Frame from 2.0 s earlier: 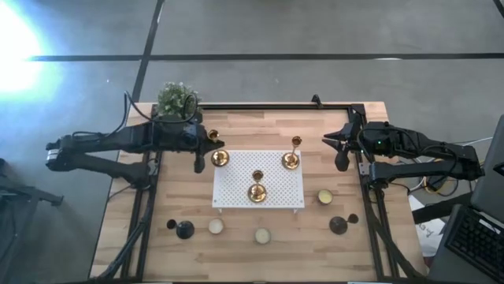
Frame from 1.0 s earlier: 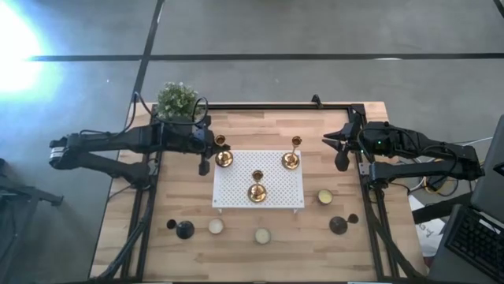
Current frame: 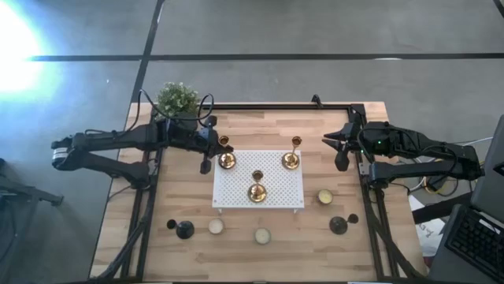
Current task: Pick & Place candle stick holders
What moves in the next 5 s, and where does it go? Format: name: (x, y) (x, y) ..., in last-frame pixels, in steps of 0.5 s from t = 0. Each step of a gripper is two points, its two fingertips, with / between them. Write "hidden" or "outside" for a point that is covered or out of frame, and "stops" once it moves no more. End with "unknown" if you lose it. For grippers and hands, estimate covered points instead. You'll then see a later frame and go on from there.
robot's left gripper: (233, 148)/(233, 149) (233, 147)/(233, 148) (231, 148)/(231, 151) (224, 143)/(224, 152) (200, 144)/(202, 153) (193, 164)/(193, 170) (188, 186)/(189, 193) (170, 210)/(170, 216) (163, 221)/(163, 228) (176, 225)/(176, 232) (180, 225)/(180, 228)
robot's right gripper: (322, 140)/(323, 137) (322, 140)/(323, 136) (322, 140)/(323, 137) (322, 140)/(323, 136) (322, 140)/(323, 137) (321, 144)/(322, 141) (327, 153)/(327, 152) (325, 149)/(325, 147) (324, 144)/(325, 143) stops

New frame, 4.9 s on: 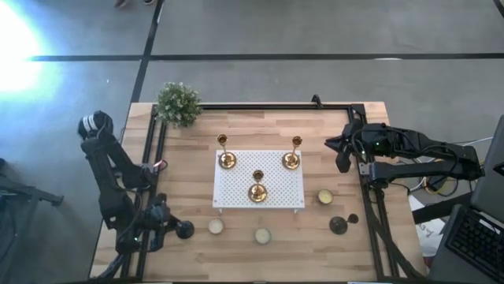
black candlestick holder: (182, 229) (188, 224) (191, 211) (207, 187) (217, 192) (220, 193) stops
robot's left gripper: (180, 224)/(180, 229) (184, 221)/(184, 222) (184, 206)/(184, 207) (203, 182)/(203, 183) (216, 187)/(216, 188) (219, 188)/(219, 189) (222, 189)/(221, 190) (222, 186)/(221, 191) (201, 176)/(201, 181) (191, 164)/(193, 168) (191, 159)/(193, 163)
robot's right gripper: (324, 143)/(325, 141) (324, 143)/(325, 141) (324, 142)/(325, 140) (324, 142)/(325, 140) (324, 142)/(325, 140) (324, 142)/(325, 140) (324, 142)/(325, 140) (324, 142)/(325, 140) (324, 143)/(325, 142) (330, 163)/(330, 163) (341, 181)/(341, 181)

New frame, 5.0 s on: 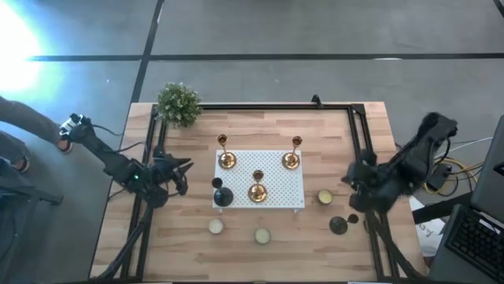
black candlestick holder: (343, 224) (343, 224) (343, 224) (343, 224) (343, 224) (341, 222) (332, 209) (323, 197) (311, 192) (297, 191) (294, 192)
robot's left gripper: (191, 159)/(193, 163) (189, 154)/(191, 158) (188, 152)/(191, 155) stops
robot's right gripper: (341, 181)/(341, 181) (354, 213)/(354, 213) (361, 232)/(361, 232) (348, 230)/(349, 229) (343, 229)/(348, 225) (338, 219)/(342, 216) (340, 209)/(340, 209) (325, 191)/(325, 190) (307, 189)/(307, 188) (292, 189)/(292, 189) (288, 191)/(288, 191)

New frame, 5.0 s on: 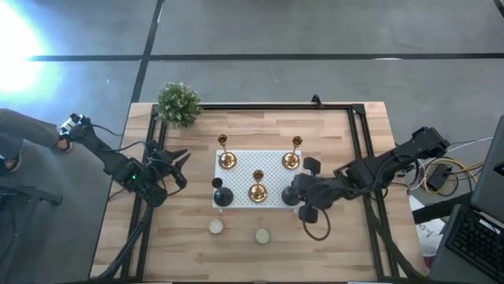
robot's right gripper: (288, 191)/(288, 191) (286, 188)/(286, 188) (287, 188)/(287, 185) (287, 190)/(289, 180) (298, 188)/(300, 177) (327, 192)/(330, 182) (334, 190)/(340, 182) (329, 190)/(334, 184) (329, 192)/(332, 189) (328, 194)/(330, 192) (330, 193)/(330, 193)

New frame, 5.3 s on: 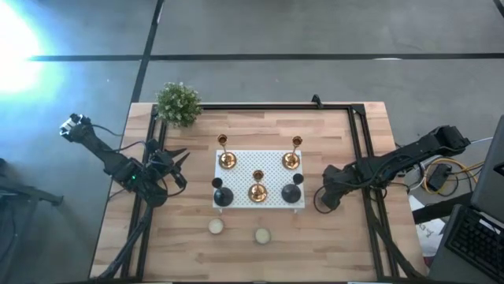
yellow candle in glass: (324, 196) (324, 196) (324, 196) (324, 196) (324, 196) (324, 196) hidden hidden (335, 164) stops
robot's right gripper: (329, 193)/(329, 193) (327, 192)/(328, 191) (326, 193)/(328, 190) (326, 193)/(327, 191) (326, 193)/(328, 191) (327, 193)/(327, 193) (333, 190)/(333, 190) (341, 177)/(341, 177) (340, 158)/(340, 158) (334, 149)/(334, 149) (338, 150)/(338, 150)

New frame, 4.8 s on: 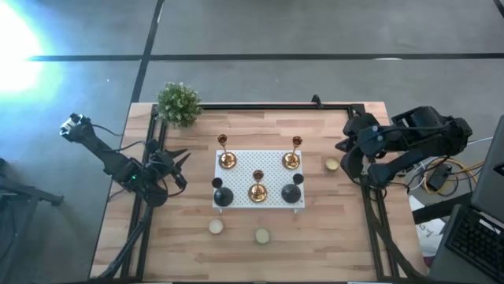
robot's right gripper: (335, 147)/(335, 147) (347, 159)/(347, 159) (347, 168)/(352, 164) (335, 157)/(344, 150) (338, 162)/(349, 150) (330, 165)/(339, 153) (327, 165)/(336, 155) (327, 168)/(336, 158) (324, 170)/(335, 161) stops

